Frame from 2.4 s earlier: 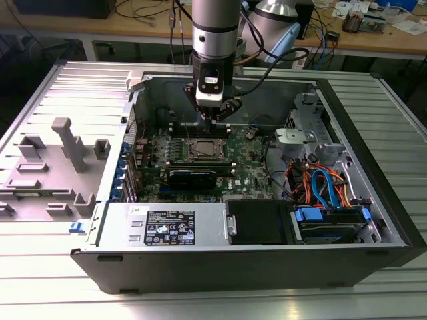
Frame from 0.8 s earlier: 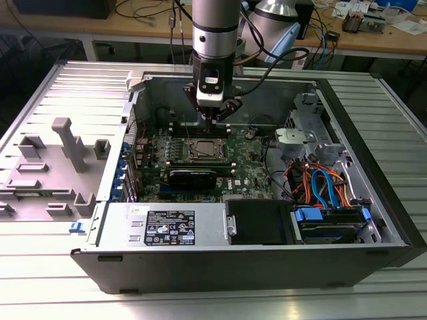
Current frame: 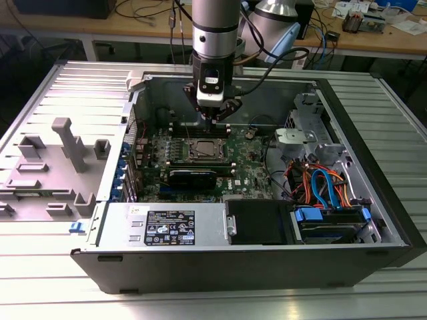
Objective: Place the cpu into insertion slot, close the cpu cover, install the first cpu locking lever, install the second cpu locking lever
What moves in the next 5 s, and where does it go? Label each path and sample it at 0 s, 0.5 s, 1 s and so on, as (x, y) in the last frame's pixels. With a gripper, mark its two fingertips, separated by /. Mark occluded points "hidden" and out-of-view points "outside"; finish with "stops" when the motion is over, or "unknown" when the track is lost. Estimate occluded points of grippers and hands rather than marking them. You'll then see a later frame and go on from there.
gripper: (211, 129)/(210, 129) (208, 129)/(208, 129) (208, 129)/(208, 129) (207, 129)/(207, 129) (203, 129)/(203, 129) (198, 129)/(198, 129) (196, 128)/(195, 128) (195, 128)/(195, 128) (196, 127)/(195, 127) (192, 127)/(191, 127) (184, 127)/(184, 127)

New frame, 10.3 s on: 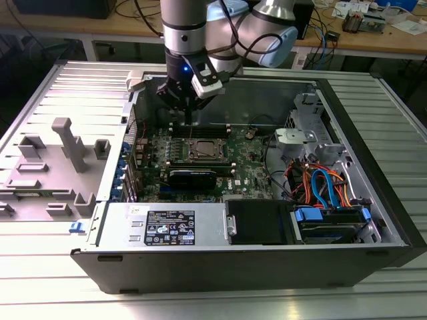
metal CPU locking lever: (191, 129) (197, 131) (202, 132) stops
gripper: (189, 122)/(189, 122) (192, 123)/(191, 123) (192, 123)/(192, 123) (192, 123)/(192, 123) (192, 123)/(192, 123) (192, 123)/(192, 123) (193, 126)/(193, 126) (196, 127)/(195, 127) (197, 127)/(196, 127) (198, 128)/(197, 128) (200, 128)/(200, 128)

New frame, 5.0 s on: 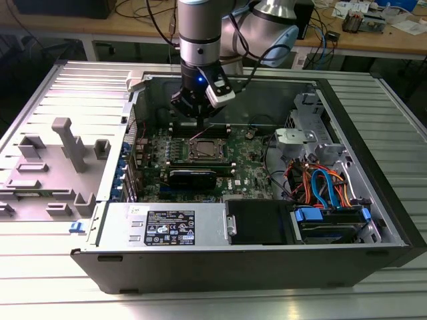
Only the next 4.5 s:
gripper: (200, 128)/(200, 128) (201, 128)/(201, 128) (202, 129)/(201, 129) (203, 129)/(203, 129) (203, 128)/(203, 128) (203, 128)/(203, 128) (203, 128)/(203, 128) (205, 129)/(205, 129) (208, 129)/(208, 129) (211, 131)/(211, 131)

